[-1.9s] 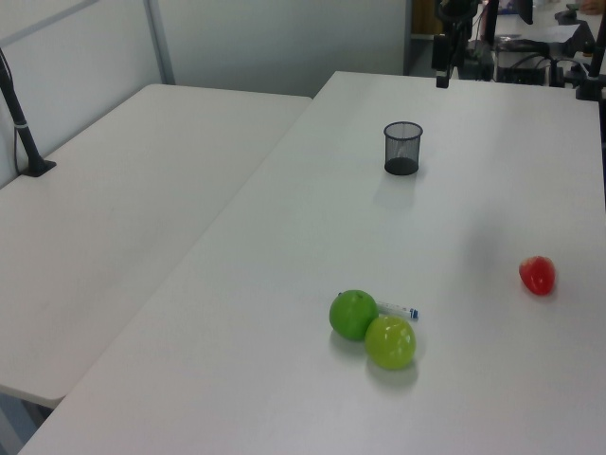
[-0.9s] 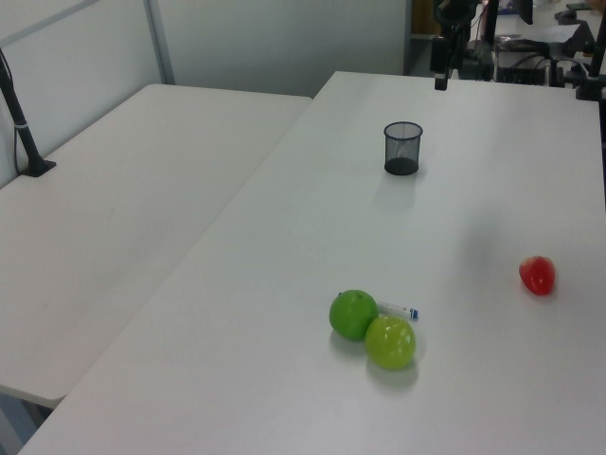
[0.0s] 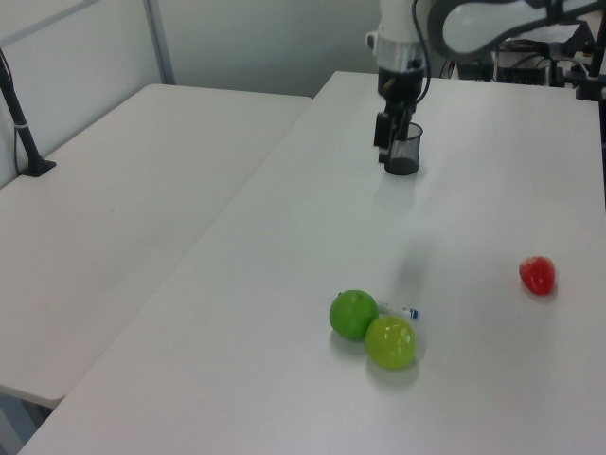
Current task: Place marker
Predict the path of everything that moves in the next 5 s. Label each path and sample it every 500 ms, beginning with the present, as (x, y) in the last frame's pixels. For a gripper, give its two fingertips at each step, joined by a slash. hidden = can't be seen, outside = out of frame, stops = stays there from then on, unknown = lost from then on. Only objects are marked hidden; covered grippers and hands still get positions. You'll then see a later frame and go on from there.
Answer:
white marker with blue cap: (378, 305) (378, 305) (378, 305) (378, 305) (378, 304) (381, 301) (382, 298) (381, 296) (389, 248) (417, 176) (438, 126)
gripper: (402, 139)/(386, 161) (379, 207)/(362, 231) (368, 252)/(348, 276) (367, 271)/(348, 297) (363, 281)/(349, 301) (360, 285)/(351, 299) (357, 289)/(353, 296) (356, 288)/(352, 294) (361, 246)/(357, 251) (389, 172)/(386, 177) (410, 125)/(408, 129)

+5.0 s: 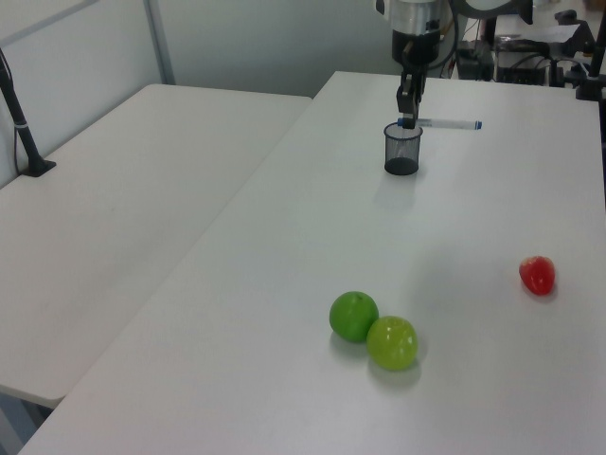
white marker with blue cap: (439, 123) (448, 96) (436, 78) (414, 77) (399, 84) (392, 100) (387, 112) (388, 119) (396, 138) (399, 143) (399, 143)
gripper: (410, 123)/(408, 128) (427, 95)/(425, 99) (414, 72)/(412, 75) (392, 68)/(389, 71) (381, 73)/(378, 76) (374, 85)/(371, 88) (370, 100)/(367, 104) (372, 106)/(369, 109) (374, 109)/(370, 113) (381, 100)/(367, 117) (381, 98)/(366, 116)

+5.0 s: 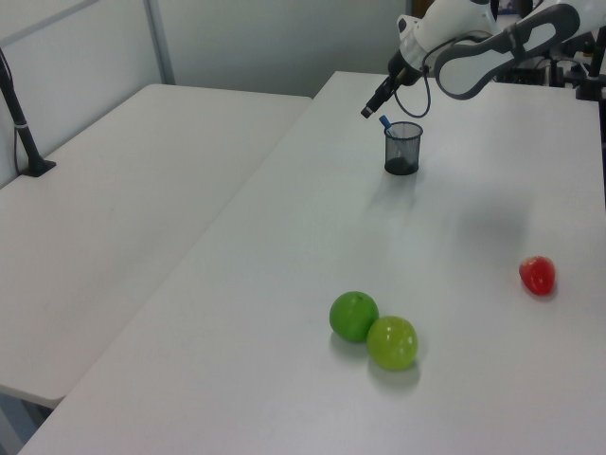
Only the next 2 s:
gripper: (381, 97)/(365, 115) (375, 87)/(360, 106) (390, 88)/(379, 108) (450, 72)/(443, 94) unknown

